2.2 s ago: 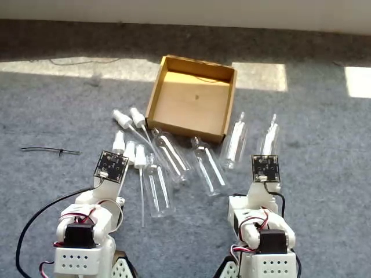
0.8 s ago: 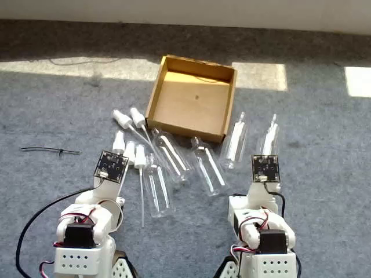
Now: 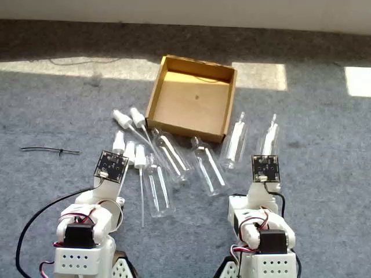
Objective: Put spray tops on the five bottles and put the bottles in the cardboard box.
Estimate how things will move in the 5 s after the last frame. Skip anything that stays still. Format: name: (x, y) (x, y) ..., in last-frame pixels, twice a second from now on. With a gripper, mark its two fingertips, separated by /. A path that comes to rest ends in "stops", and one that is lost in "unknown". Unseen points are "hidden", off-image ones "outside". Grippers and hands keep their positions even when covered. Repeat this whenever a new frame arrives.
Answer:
right gripper: (249, 200)/(256, 200) (249, 200)/(256, 200) (249, 200)/(256, 200) (249, 200)/(256, 200) (249, 200)/(256, 200) (249, 200)/(256, 200) (249, 200)/(256, 200) (249, 200)/(256, 200) (249, 200)/(256, 200) (249, 200)/(256, 200) (243, 190)/(250, 190)

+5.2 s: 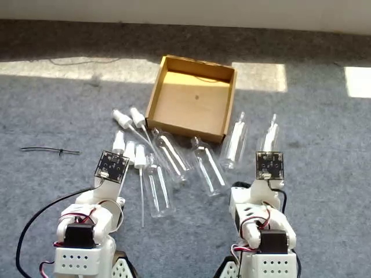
clear plastic bottle: (269, 144) (269, 144) (269, 144) (269, 144) (269, 144) (270, 142) (275, 142) (283, 149) (277, 160) (260, 162) (254, 164)
left gripper: (110, 194)/(117, 196) (110, 194)/(117, 196) (110, 194)/(117, 196) (110, 194)/(117, 196) (110, 194)/(117, 196) (110, 194)/(117, 196) (99, 190)/(106, 191) (71, 178)/(78, 180) (67, 153)/(78, 156) (94, 134)/(117, 139) (101, 135)/(124, 139)
right gripper: (239, 183)/(246, 184) (272, 171)/(278, 172) (271, 154)/(282, 155) (258, 130)/(286, 132) (254, 132)/(285, 135) (255, 128)/(285, 133) (263, 126)/(288, 130) (269, 135)/(294, 138) (262, 145)/(288, 146) (242, 149)/(270, 145) (234, 150)/(263, 145)

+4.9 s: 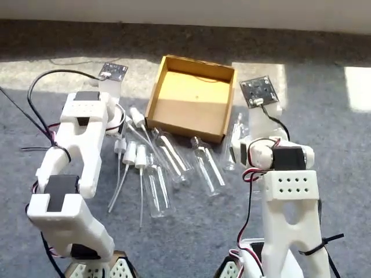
clear plastic bottle: (254, 164) (254, 164) (249, 163) (232, 152) (218, 144) (211, 149) (208, 156) stops
white spray top with tube: (118, 161) (118, 161) (112, 157) (97, 127) (104, 93) (151, 72) (213, 60) (211, 71) (215, 76) (216, 71) (214, 85)
left gripper: (100, 134)/(124, 139) (108, 137)/(124, 140) (110, 134)/(121, 136) (92, 103)/(105, 105) (97, 68)/(115, 71) (147, 46)/(171, 53) (209, 31)/(233, 39) (206, 45)/(230, 53) (211, 52)/(234, 58) (212, 46)/(235, 53) (209, 61)/(231, 68)
right gripper: (234, 150)/(263, 145) (234, 150)/(263, 145) (229, 149)/(257, 144) (212, 136)/(242, 131) (199, 126)/(229, 120) (191, 133)/(222, 124) (187, 142)/(216, 132) stops

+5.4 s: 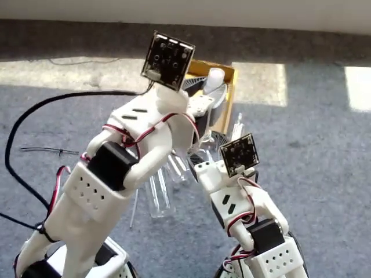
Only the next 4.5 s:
clear plastic bottle: (208, 156) (208, 156) (208, 156) (209, 156) (210, 156) (209, 156) (210, 156) (226, 117) (228, 71) (219, 58)
white spray top with tube: (212, 100) (211, 113) (210, 125) (210, 131) (211, 131) (210, 131) (211, 131) (231, 92) (233, 47) (224, 38)
left gripper: (206, 77)/(226, 85) (196, 76)/(218, 85) (186, 75)/(210, 85) (185, 83)/(209, 93) (187, 92)/(212, 101) (184, 84)/(210, 94) (179, 95)/(205, 106) (126, 125)/(150, 131) (95, 144)/(118, 147) (96, 147)/(119, 150)
right gripper: (187, 142)/(216, 132) (189, 140)/(218, 132) (191, 139)/(221, 132) (192, 139)/(222, 131) (192, 139)/(222, 131) (192, 138)/(221, 130) (193, 137)/(223, 129) (210, 99)/(241, 93) (215, 57)/(243, 54) (209, 47)/(232, 44)

